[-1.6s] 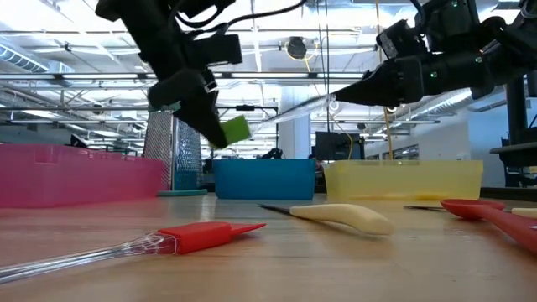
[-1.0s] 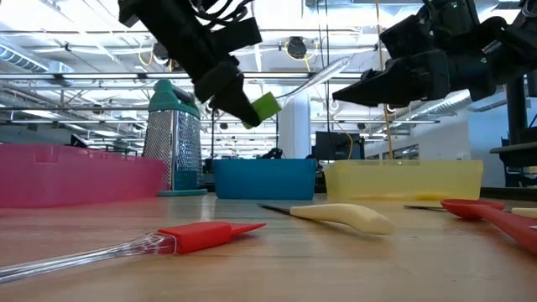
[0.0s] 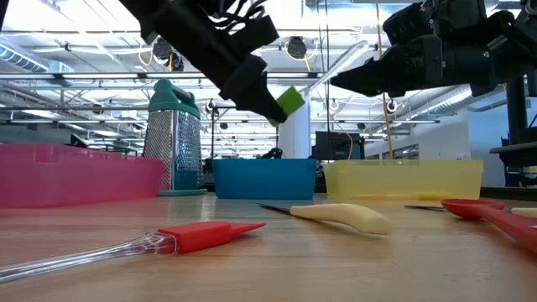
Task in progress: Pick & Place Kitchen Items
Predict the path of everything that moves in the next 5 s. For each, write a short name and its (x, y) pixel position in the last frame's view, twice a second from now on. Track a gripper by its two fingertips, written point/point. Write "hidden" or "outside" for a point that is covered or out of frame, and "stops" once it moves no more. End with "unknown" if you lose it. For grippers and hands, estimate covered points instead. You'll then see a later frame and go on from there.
green spatula with clear handle: (316, 83) (317, 82) (318, 82) (318, 82) (318, 82) (318, 82) (318, 82) (318, 95) (336, 111) (358, 135) (375, 167)
robot's right gripper: (339, 78)/(334, 82) (339, 62)/(333, 67) (337, 61)/(335, 63) (336, 63)/(336, 64) (336, 63)/(336, 63) (336, 63)/(336, 63) (337, 63)/(336, 63) (336, 68)/(336, 68) (337, 88)/(337, 88) (369, 109)/(369, 109) (369, 152)/(369, 152)

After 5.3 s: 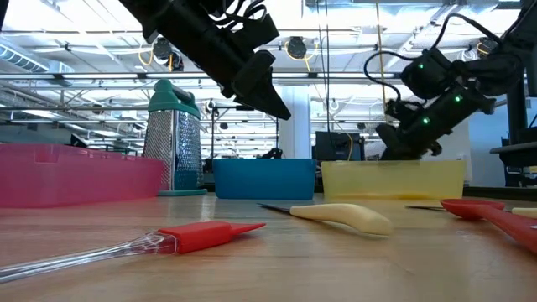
red spatula with clear handle: (138, 247) (138, 247) (138, 247) (138, 247) (138, 247) (138, 247) (137, 246) (132, 241) (126, 235) (125, 220) (206, 172)
robot's left gripper: (284, 117)/(289, 118) (284, 117)/(289, 118) (285, 117)/(292, 115) (276, 131)/(283, 126) (264, 122)/(279, 101) (283, 12)/outside (250, 138)/(282, 110) (207, 201)/(242, 190) (178, 237)/(191, 253) (191, 244)/(192, 246) (292, 153)/(293, 153)
robot's right gripper: (385, 163)/(387, 163) (388, 165)/(393, 165) (371, 149)/(376, 148) (346, 116)/(350, 114) (350, 127)/(350, 126) (377, 124)/(367, 129) (415, 104)/(392, 115) (420, 112)/(397, 122) (412, 114)/(391, 121) (412, 114)/(391, 122) (408, 102)/(387, 111)

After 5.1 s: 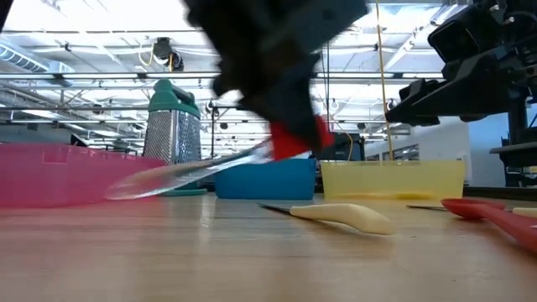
red spatula with clear handle: (227, 161) (362, 100) (371, 92) (373, 94) (372, 96) (370, 97) (372, 83) (378, 83) (383, 95) (388, 73) (387, 74)
robot's left gripper: (318, 140)/(320, 141) (409, 62)/(412, 60) (413, 51)/(416, 50) (413, 50)/(417, 48) (412, 52)/(417, 50) (396, 59)/(417, 50) (365, 80)/(388, 76) (363, 95)/(383, 91) (366, 89)/(387, 85) (372, 100)/(389, 97) (379, 98)/(381, 98)
robot's right gripper: (409, 104)/(388, 113) (406, 95)/(385, 104) (391, 57)/(373, 72) (375, 67)/(373, 69) (374, 69)/(372, 70) (371, 74)/(369, 75) (378, 62)/(376, 64) (387, 55)/(385, 57) (385, 74)/(383, 76) (394, 48)/(391, 50) (397, 51)/(390, 55)

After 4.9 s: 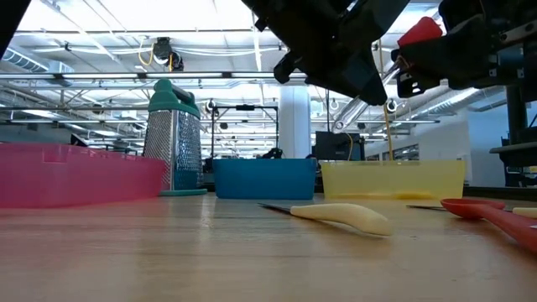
red spatula with clear handle: (388, 74) (386, 77) (384, 81) (383, 84) (379, 86) (375, 87) (372, 90) (367, 94) (369, 92) (374, 88) (375, 90)
robot's left gripper: (379, 98)/(381, 98) (379, 98)/(381, 97) (375, 97)/(377, 96) (379, 104)/(380, 104) (386, 99)/(387, 98) (379, 105)/(380, 104) (371, 113)/(372, 112) (366, 116)/(367, 115) (349, 129)/(351, 129) (365, 117)/(366, 117) (365, 118)/(367, 117)
robot's right gripper: (396, 50)/(390, 54) (399, 44)/(387, 53) (405, 45)/(395, 52) (403, 53)/(400, 55) (407, 62)/(401, 66) (409, 41)/(399, 48) (407, 36)/(401, 40) (406, 37)/(402, 40) (411, 38)/(397, 47) (410, 44)/(400, 51) (405, 47)/(404, 47)

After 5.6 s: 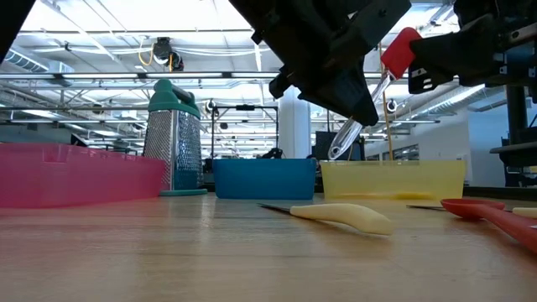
red spatula with clear handle: (375, 92) (375, 95) (372, 120) (362, 119) (377, 122) (386, 156) (394, 190) (393, 191) stops
robot's left gripper: (373, 114)/(374, 114) (372, 115)/(373, 115) (376, 103)/(386, 99) (368, 96)/(385, 89) (356, 93)/(375, 85) (353, 96)/(371, 88) (353, 96)/(371, 89) (355, 99)/(374, 88) (222, 158)/(242, 144) outside outside
robot's right gripper: (406, 55)/(405, 55) (407, 68)/(407, 68) (406, 89)/(406, 89) (384, 74)/(384, 74) (394, 93)/(395, 93) (396, 136)/(397, 136) (412, 160)/(415, 161) (401, 150)/(407, 150) (383, 116)/(387, 118) stops

